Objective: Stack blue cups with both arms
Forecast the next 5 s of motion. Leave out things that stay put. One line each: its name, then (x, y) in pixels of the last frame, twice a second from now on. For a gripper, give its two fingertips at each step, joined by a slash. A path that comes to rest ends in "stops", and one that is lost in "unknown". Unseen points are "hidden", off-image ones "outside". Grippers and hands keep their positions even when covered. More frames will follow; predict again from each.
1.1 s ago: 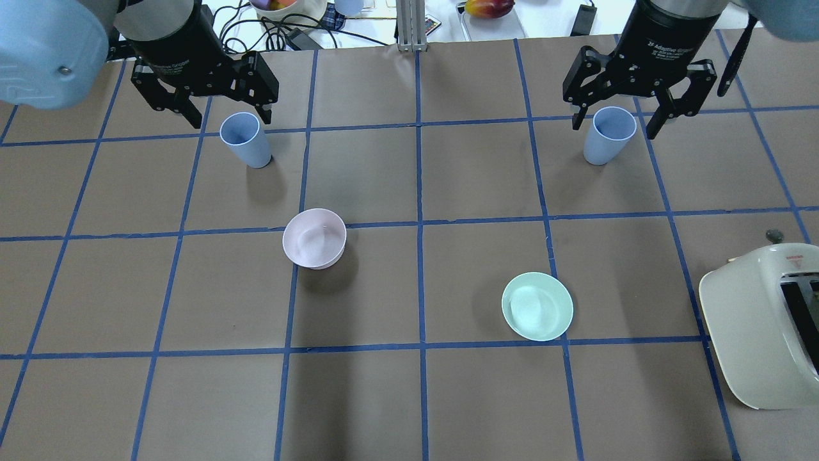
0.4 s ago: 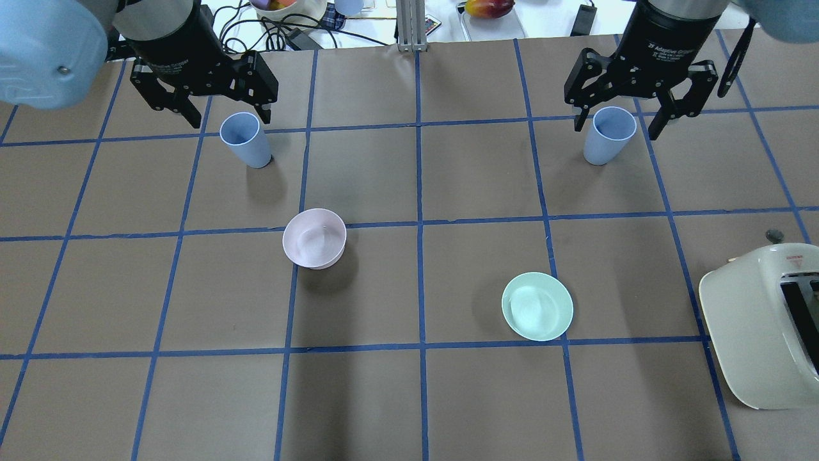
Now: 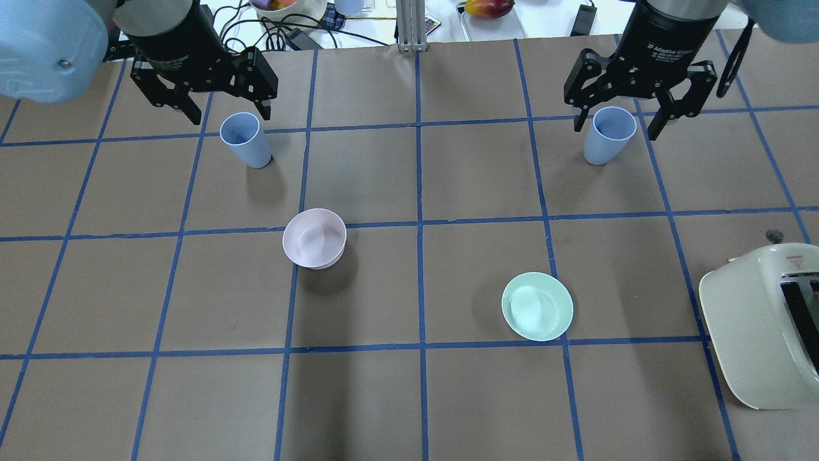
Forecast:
blue cup: (247, 140) (247, 140) (248, 139) (249, 138) (250, 137) (323, 132) (404, 143) (418, 164) stops
blue cup: (609, 134) (609, 134) (609, 134) (609, 134) (609, 134) (609, 134) (609, 134) (609, 134) (609, 130) (598, 115) (518, 105)
robot's left gripper: (204, 119)/(266, 115) (236, 108)/(288, 105) (241, 112)/(284, 117) (240, 124)/(280, 131) (263, 128)/(269, 129) (342, 109)/(344, 109) (425, 132)/(427, 131) (430, 153)/(434, 153) (408, 139)/(438, 133) (340, 100)/(395, 85) (275, 132)/(337, 121)
robot's right gripper: (579, 129)/(646, 137) (578, 124)/(644, 132) (576, 113)/(640, 121) (578, 94)/(637, 102) (606, 89)/(658, 96) (613, 104)/(661, 110) (614, 123)/(661, 127) (609, 134)/(654, 138) (624, 139)/(632, 139) (622, 116)/(625, 116) (532, 107)/(534, 108)

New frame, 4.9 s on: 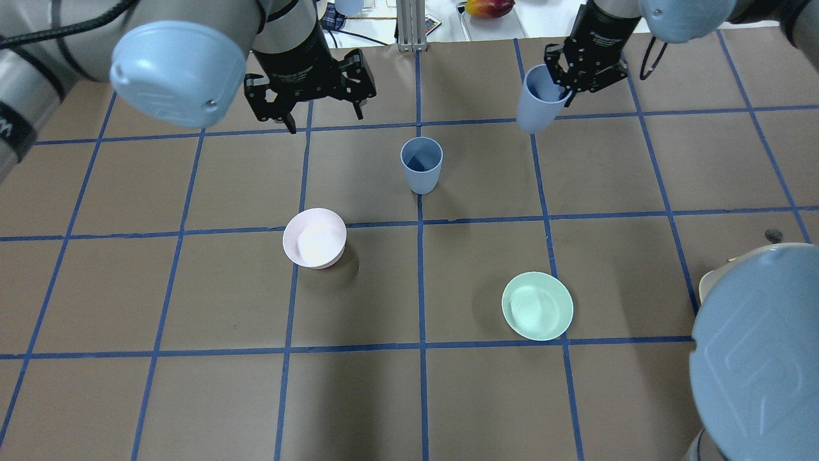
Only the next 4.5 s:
blue cup: (541, 99) (459, 122) (421, 134) (418, 139) (422, 150) stops
robot's left gripper: (297, 125)/(357, 112) (237, 129)/(299, 124) (230, 126)/(293, 122) (230, 126)/(292, 121) (230, 127)/(292, 122) stops
robot's right gripper: (564, 104)/(566, 105) (468, 128)/(470, 129) (437, 139)/(440, 140) (437, 145)/(440, 146) (435, 143)/(442, 146) (435, 112)/(482, 126) (518, 97)/(578, 100) (567, 145)/(631, 142) (570, 168)/(636, 166) (583, 153)/(651, 153)

